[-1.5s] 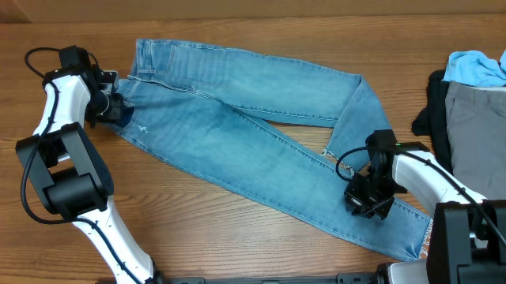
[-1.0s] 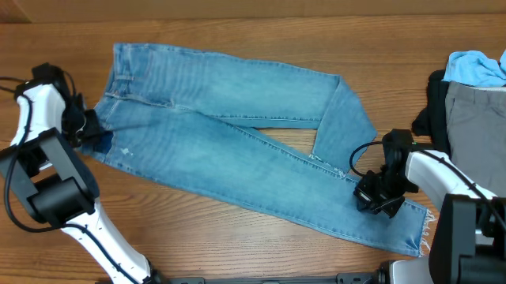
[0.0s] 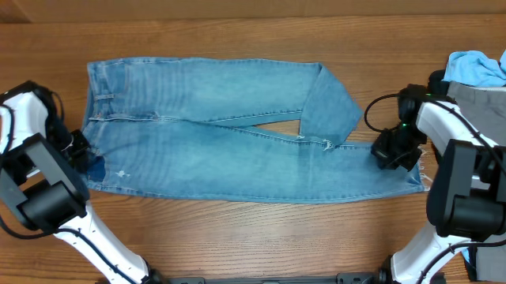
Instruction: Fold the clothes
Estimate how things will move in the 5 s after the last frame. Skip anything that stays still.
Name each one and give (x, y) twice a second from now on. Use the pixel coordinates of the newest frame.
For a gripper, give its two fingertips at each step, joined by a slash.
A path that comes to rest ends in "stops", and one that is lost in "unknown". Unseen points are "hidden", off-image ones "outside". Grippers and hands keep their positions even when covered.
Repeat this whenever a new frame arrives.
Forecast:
robot's left gripper: (76, 176)/(83, 172) (52, 180)/(83, 162) (47, 97)/(56, 92) (108, 124)/(117, 120) (110, 139)/(123, 134) (110, 141)/(126, 134) (109, 140)/(128, 133) (109, 141)/(128, 132) (108, 141)/(128, 132) (108, 141)/(128, 132) (101, 126)/(114, 121)
robot's right gripper: (382, 168)/(383, 168) (385, 166)/(385, 166) (391, 132)/(392, 133) (334, 119)/(348, 122) (301, 112)/(319, 111) (302, 124)/(326, 121) (293, 130)/(313, 127) (308, 130)/(308, 130) (358, 95)/(358, 95) (400, 69)/(414, 73) (390, 66)/(390, 66)

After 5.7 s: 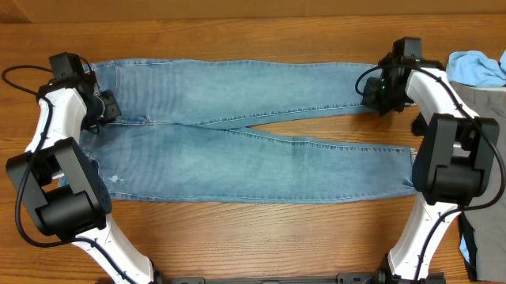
robot's left gripper: (107, 118)/(111, 117) (110, 124)/(111, 123) (112, 122)/(114, 121) (113, 123)/(115, 122) (112, 123)/(114, 122) (99, 123)/(102, 123) (75, 91)/(80, 89) (94, 90)/(97, 89) (89, 111)/(101, 105) (79, 128)/(90, 120) (92, 129)/(93, 129)
robot's right gripper: (370, 105)/(370, 105) (380, 120)/(380, 120) (386, 88)/(386, 88) (380, 100)/(380, 100) (381, 122)/(381, 122) (395, 115)/(395, 115) (405, 100)/(405, 100) (377, 83)/(377, 83) (366, 85)/(367, 85) (375, 98)/(376, 98) (402, 113)/(402, 113)

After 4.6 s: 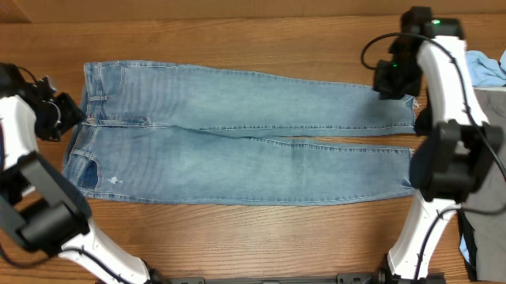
robot's left gripper: (73, 125)/(84, 116) (97, 130)/(97, 130) (158, 143)/(158, 143) (146, 140)/(148, 139) (130, 138)/(133, 136) (135, 156)/(138, 155) (132, 156)/(134, 155) (118, 121)/(118, 121) (92, 151)/(130, 128) (71, 198)/(93, 163) (80, 212)/(97, 179)
robot's right gripper: (384, 100)/(384, 100) (404, 113)/(404, 113) (407, 176)/(407, 176) (394, 176)/(394, 176) (390, 170)/(390, 170) (395, 174)/(395, 174) (403, 178)/(403, 178) (421, 175)/(421, 175) (415, 163)/(433, 185) (402, 189)/(415, 211) (400, 190)/(412, 213)

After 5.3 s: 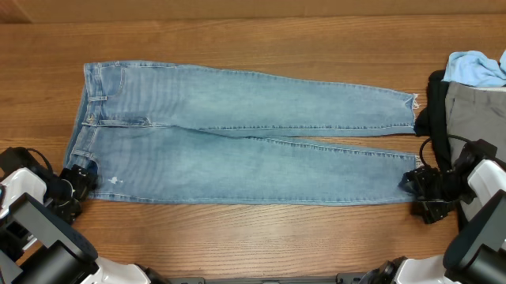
robot's left gripper: (81, 213)/(96, 184) (78, 213)/(95, 182) (82, 221)/(101, 188) (82, 222)/(102, 189) (82, 222)/(102, 190) (69, 213)/(90, 181) (63, 204)/(77, 183) (70, 204)/(83, 184) (68, 198)/(80, 179) (80, 188)/(80, 187) (76, 191)/(76, 190)
robot's right gripper: (398, 185)/(412, 213) (399, 185)/(412, 212) (402, 181)/(416, 210) (404, 179)/(414, 201) (411, 194)/(412, 195) (412, 195)/(412, 195) (413, 195)/(413, 195) (413, 195)/(413, 195) (413, 195)/(413, 195) (414, 199)/(414, 199) (429, 183)/(429, 183)

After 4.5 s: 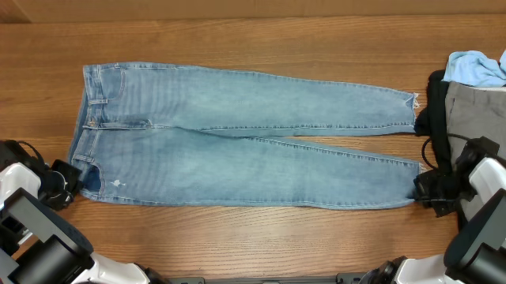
blue jeans: (227, 140) (228, 148) (229, 153) (230, 148) (231, 142) (217, 129) (211, 125) (210, 118) (206, 119) (202, 120) (201, 121)
robot's left gripper: (80, 188)/(80, 188) (75, 192)/(76, 192) (70, 219)/(71, 218) (57, 213)/(57, 212) (49, 188)/(49, 188) (34, 153)/(35, 152) (37, 127)/(38, 126) (40, 111)/(41, 110) (48, 121)/(49, 121) (40, 118)/(41, 118) (38, 117)/(39, 116)
robot's right gripper: (414, 201)/(414, 201) (430, 182)/(430, 182) (433, 185)/(433, 185) (442, 174)/(442, 174) (437, 137)/(437, 137) (438, 116)/(438, 116) (430, 103)/(430, 103) (425, 98)/(425, 98) (415, 90)/(415, 90) (412, 103)/(412, 104) (407, 110)/(407, 110)

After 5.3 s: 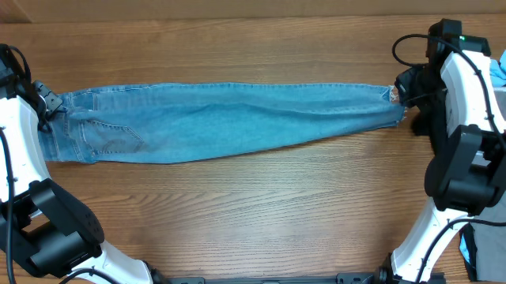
robot's left gripper: (38, 117)/(39, 116) (35, 113)/(36, 112) (6, 109)/(38, 79) (34, 97)/(61, 77) (151, 61)/(185, 72) (181, 78)/(219, 83) (88, 106)/(120, 80) (11, 171)/(24, 127) (8, 174)/(19, 130) stops
robot's right gripper: (403, 105)/(403, 105) (398, 91)/(398, 92) (383, 52)/(406, 79) (376, 51)/(406, 70) (376, 80)/(408, 99) (377, 76)/(409, 95) (377, 74)/(409, 92) (349, 81)/(379, 84) (293, 86)/(307, 68) (249, 99)/(253, 77) (252, 116)/(254, 101)

